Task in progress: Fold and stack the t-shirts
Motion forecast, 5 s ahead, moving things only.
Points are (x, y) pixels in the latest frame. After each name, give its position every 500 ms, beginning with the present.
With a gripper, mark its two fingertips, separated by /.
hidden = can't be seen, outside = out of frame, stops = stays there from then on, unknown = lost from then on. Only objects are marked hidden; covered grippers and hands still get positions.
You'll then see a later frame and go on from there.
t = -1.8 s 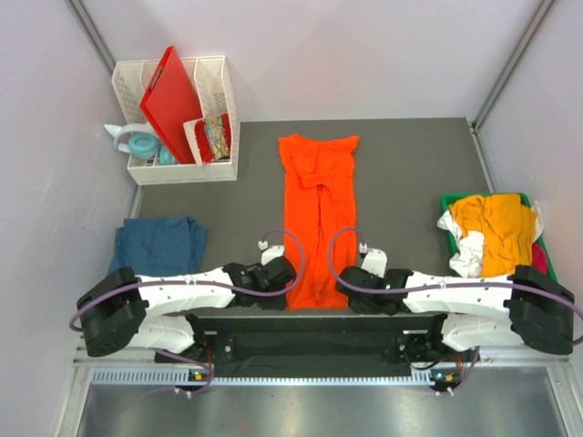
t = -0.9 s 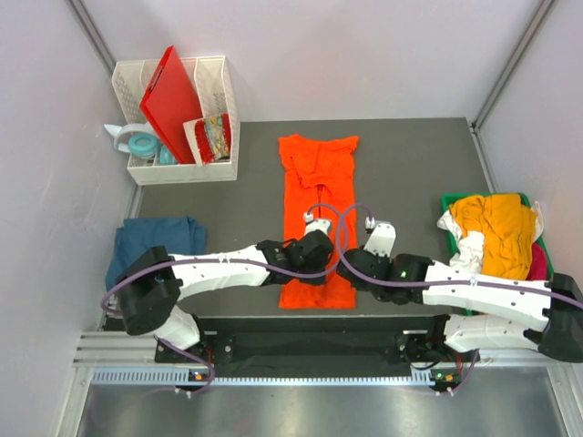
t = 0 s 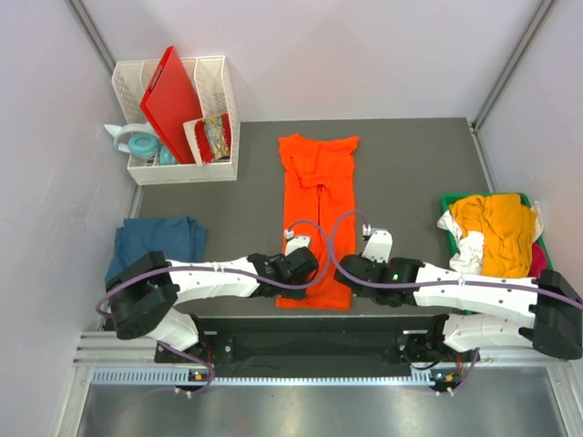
robot's left gripper: (303, 294)/(303, 294) (303, 293)/(303, 293) (314, 269)/(314, 269) (316, 285)/(316, 285) (319, 293)/(319, 293) (312, 285)/(312, 285) (280, 260)/(292, 261) (258, 281)/(275, 282) (264, 293)/(281, 295) (277, 295)/(285, 295) (280, 301)/(282, 301)
robot's right gripper: (359, 281)/(359, 281) (358, 282)/(358, 282) (343, 236)/(343, 236) (325, 227)/(325, 227) (316, 229)/(316, 229) (312, 220)/(319, 220) (335, 216)/(357, 218) (340, 278)/(367, 278) (338, 288)/(365, 289) (334, 293)/(359, 293) (335, 299)/(346, 300)

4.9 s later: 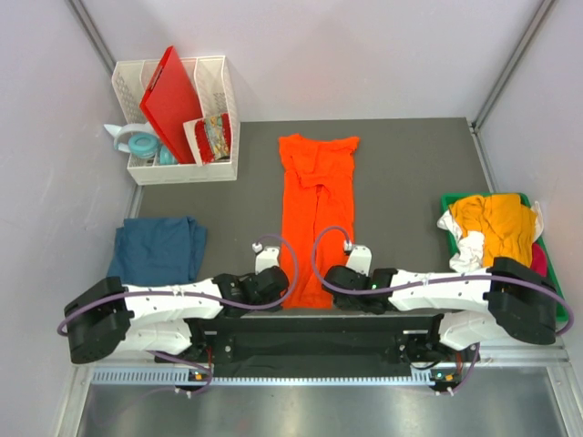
orange t-shirt: (318, 222) (319, 225) (319, 221) (320, 207) (321, 194) (321, 189) (321, 188) (321, 188) (320, 194) (319, 213) (320, 226)
robot's left gripper: (280, 301)/(281, 301) (284, 301)/(284, 301) (282, 284)/(282, 284) (285, 252)/(285, 252) (282, 202)/(282, 202) (292, 181)/(292, 181) (279, 183)/(298, 179) (286, 211)/(305, 208) (297, 228)/(297, 228) (291, 253)/(291, 253) (286, 264)/(292, 264)
robot's right gripper: (335, 299)/(346, 300) (341, 301)/(341, 301) (344, 297)/(344, 297) (355, 249)/(355, 249) (347, 198)/(347, 198) (346, 185)/(346, 185) (334, 182)/(362, 185) (340, 229)/(366, 231) (350, 233)/(350, 233) (345, 263)/(345, 263) (343, 275)/(362, 276)

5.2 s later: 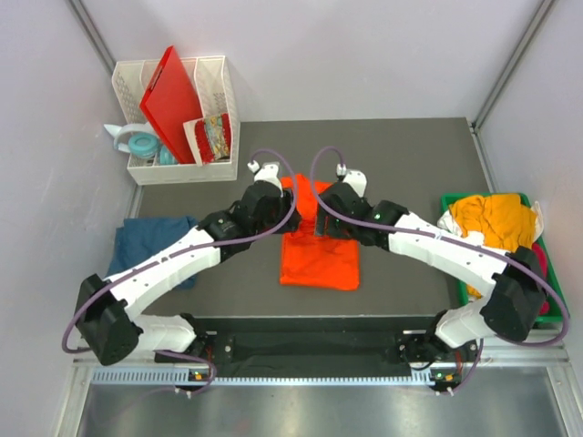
robot's left gripper: (287, 219)/(301, 218) (286, 229)/(286, 229) (284, 235)/(284, 235) (285, 246)/(285, 246) (307, 243)/(307, 243) (302, 223)/(302, 223) (294, 213)/(294, 213) (278, 242)/(292, 240) (267, 257)/(281, 255) (265, 258)/(280, 256) (275, 268)/(293, 268)
robot's right gripper: (321, 227)/(340, 229) (328, 230)/(328, 230) (331, 215)/(331, 215) (328, 205)/(328, 205) (339, 185)/(353, 187) (344, 218)/(357, 219) (348, 226)/(363, 227) (358, 278)/(377, 280) (346, 283)/(364, 285) (349, 283)/(351, 284) (350, 284)/(350, 284)

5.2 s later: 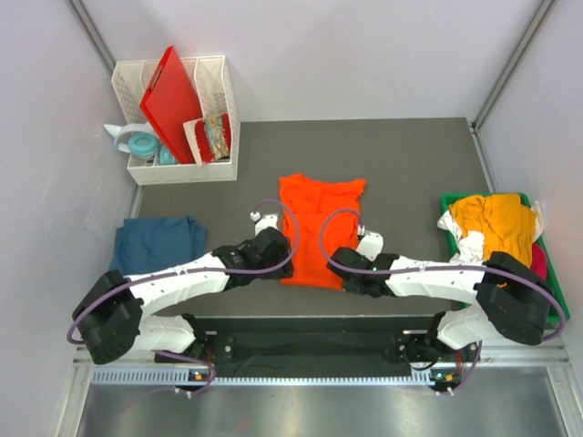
orange t-shirt: (321, 233) (321, 233) (319, 238) (319, 237) (320, 226) (320, 212) (319, 206) stops
robot's left gripper: (275, 270)/(293, 269) (276, 281)/(290, 281) (289, 280)/(289, 280) (282, 280)/(282, 280) (286, 245)/(286, 245) (283, 201)/(283, 201) (288, 185)/(288, 185) (276, 185)/(292, 182) (299, 185)/(301, 185) (306, 214)/(306, 214) (305, 219)/(305, 219)
robot's right gripper: (350, 284)/(350, 284) (350, 284)/(350, 284) (351, 286)/(351, 286) (351, 289)/(351, 289) (356, 254)/(356, 254) (357, 196)/(358, 196) (354, 183)/(354, 183) (342, 184)/(362, 187) (339, 194)/(339, 194) (332, 199)/(332, 199) (331, 184)/(331, 184)

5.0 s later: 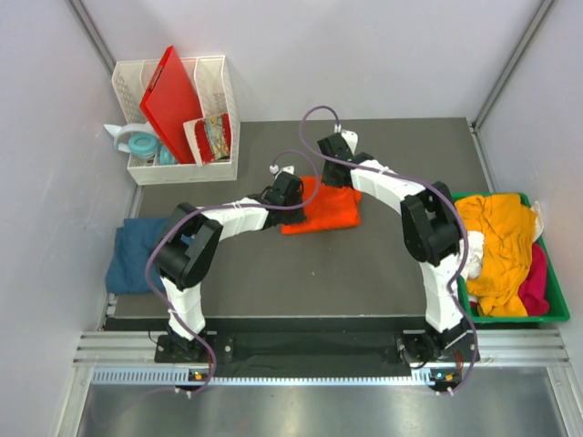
robot's left gripper: (305, 219)/(305, 219) (303, 220)/(303, 220) (296, 209)/(299, 209) (292, 211)/(295, 211) (286, 206)/(289, 205) (277, 206)/(283, 205) (271, 209)/(287, 203) (276, 211)/(293, 205) (276, 210)/(294, 204) (281, 209)/(298, 203) (282, 209)/(290, 206)
robot's right gripper: (330, 182)/(330, 182) (338, 196)/(339, 196) (340, 178)/(345, 179) (343, 223)/(347, 223) (334, 176)/(340, 177) (325, 202)/(327, 202) (325, 213)/(328, 213) stops

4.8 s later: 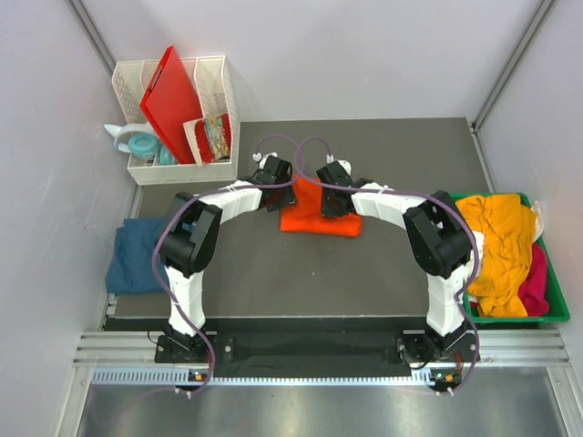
robot's left gripper: (282, 207)/(294, 203) (286, 211)/(286, 211) (273, 215)/(298, 208) (267, 221)/(293, 213) (250, 208)/(275, 198) (307, 210)/(307, 210) (296, 219)/(296, 219) (269, 219)/(269, 219) (262, 206)/(280, 200) (277, 218)/(298, 214) (279, 215)/(300, 212)

